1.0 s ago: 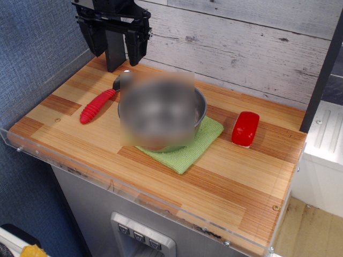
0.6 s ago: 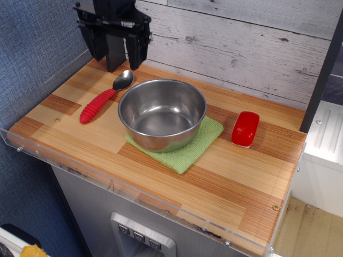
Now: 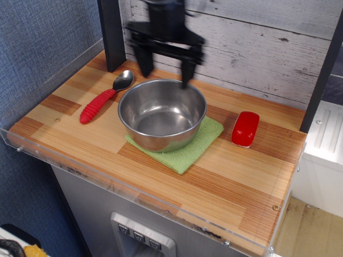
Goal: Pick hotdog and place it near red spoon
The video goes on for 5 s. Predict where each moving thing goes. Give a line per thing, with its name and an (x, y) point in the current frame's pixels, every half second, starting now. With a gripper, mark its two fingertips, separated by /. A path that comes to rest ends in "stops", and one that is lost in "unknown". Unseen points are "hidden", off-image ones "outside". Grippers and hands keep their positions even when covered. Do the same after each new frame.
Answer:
red toy hotdog: (245, 129) (245, 129) (245, 129) (245, 129) (245, 130) (242, 99) (238, 67) (158, 37) (123, 40) (125, 64) (127, 82)
black robot gripper: (146, 76)/(185, 87) (206, 95)/(245, 109) (223, 110)/(263, 125) (227, 122)/(266, 136) (228, 139)/(256, 149) (226, 109)/(254, 118) (225, 78)/(253, 86) (146, 49)/(172, 55) (111, 49)/(135, 56) (114, 74)/(136, 79) (116, 93)/(138, 98)

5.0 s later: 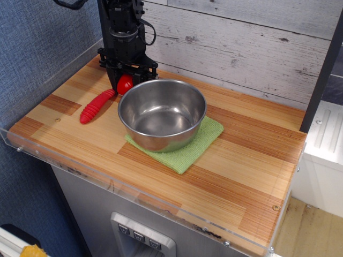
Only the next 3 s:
red toy hotdog: (127, 82) (131, 87) (137, 86) stops
black robot gripper: (116, 93)/(138, 98) (117, 93)/(142, 98) (117, 74)/(148, 82) (115, 55)/(150, 63) (125, 51)/(161, 59) (132, 57)/(168, 66) (133, 62)/(169, 72)

